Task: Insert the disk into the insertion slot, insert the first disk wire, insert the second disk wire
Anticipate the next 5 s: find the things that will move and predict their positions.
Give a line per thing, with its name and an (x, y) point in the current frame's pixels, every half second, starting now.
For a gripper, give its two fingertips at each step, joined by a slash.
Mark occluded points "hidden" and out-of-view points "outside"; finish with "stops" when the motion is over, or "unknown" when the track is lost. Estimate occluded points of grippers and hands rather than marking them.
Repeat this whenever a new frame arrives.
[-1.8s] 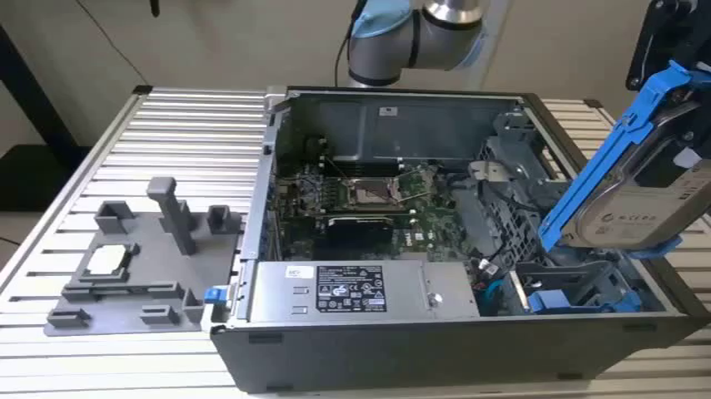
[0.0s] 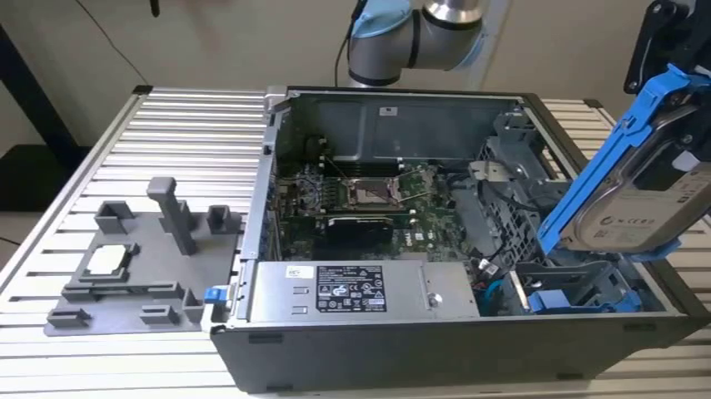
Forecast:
hard disk in blue caddy: (657, 172) (653, 178) (650, 183) (647, 189) (643, 195) (636, 204) (631, 210) (624, 215) (620, 219) (615, 225) (611, 229)
gripper: (625, 168)/(646, 189) (623, 173)/(643, 194) (620, 178)/(641, 199) (620, 185)/(640, 206) (618, 192)/(638, 213) (612, 199)/(631, 220) (608, 204)/(626, 225) (603, 208)/(620, 229) (597, 212)/(614, 233) (594, 218)/(610, 239) (592, 221)/(609, 242)

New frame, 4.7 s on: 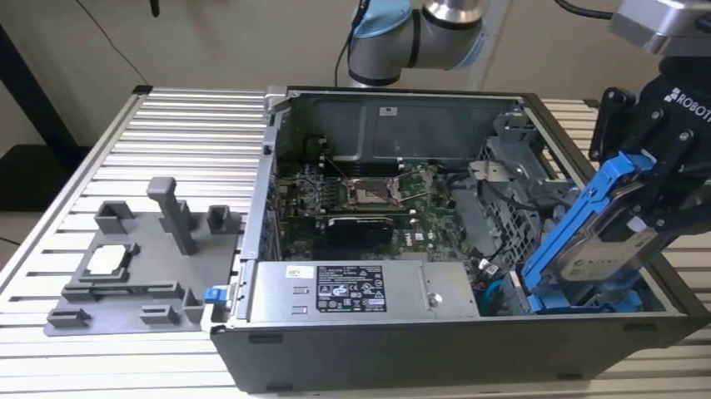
hard disk in blue caddy: (613, 227) (610, 230) (606, 232) (602, 235) (599, 237) (594, 240) (589, 243) (585, 249) (563, 288) (559, 295) (559, 297)
gripper: (593, 220)/(610, 241) (591, 222)/(607, 242) (585, 221)/(601, 240) (583, 222)/(598, 242) (579, 228)/(593, 248) (573, 233)/(587, 252) (567, 234)/(580, 252) (567, 234)/(580, 252) (565, 231)/(583, 255) (567, 229)/(585, 253) (580, 228)/(598, 253)

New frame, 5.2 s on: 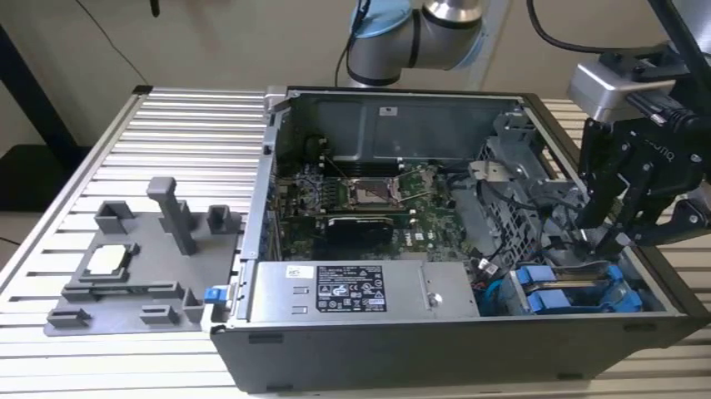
gripper: (586, 228)/(605, 252) (600, 226)/(621, 250) (600, 225)/(620, 248) (602, 223)/(623, 247) (607, 223)/(629, 246) (612, 223)/(634, 246) (616, 223)/(638, 246) (620, 223)/(642, 246) (614, 220)/(636, 242) stops

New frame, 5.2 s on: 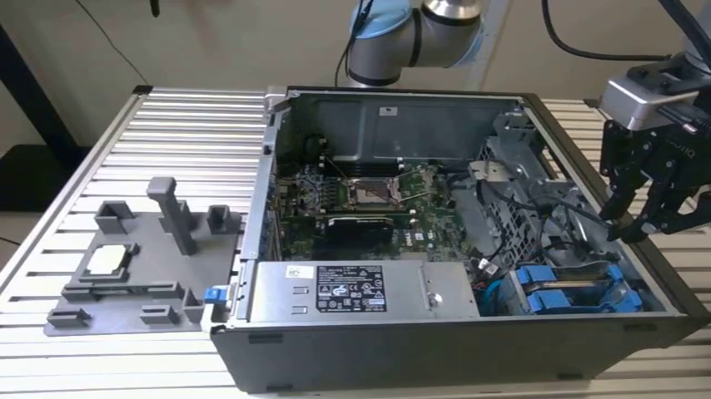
gripper: (610, 219)/(631, 240) (609, 220)/(630, 241) (609, 220)/(630, 241) (613, 224)/(626, 237) (616, 227)/(622, 234) (616, 227)/(622, 234) (615, 228)/(622, 234) (614, 233)/(620, 240) (612, 238)/(618, 245) (605, 241)/(611, 248) (600, 246)/(606, 253)

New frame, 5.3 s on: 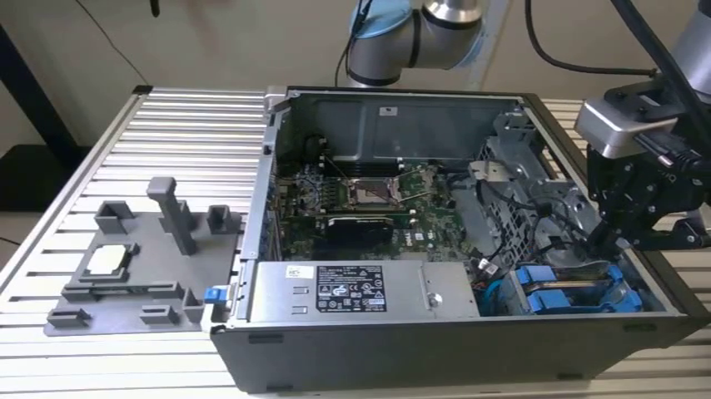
gripper: (600, 246)/(606, 253) (600, 246)/(606, 253) (602, 246)/(609, 253) (601, 247)/(607, 255) (599, 251)/(605, 258) (598, 255)/(603, 263) (594, 257)/(600, 265) (593, 257)/(599, 265) (593, 255)/(598, 263) (595, 260)/(600, 268) (594, 261)/(598, 269)

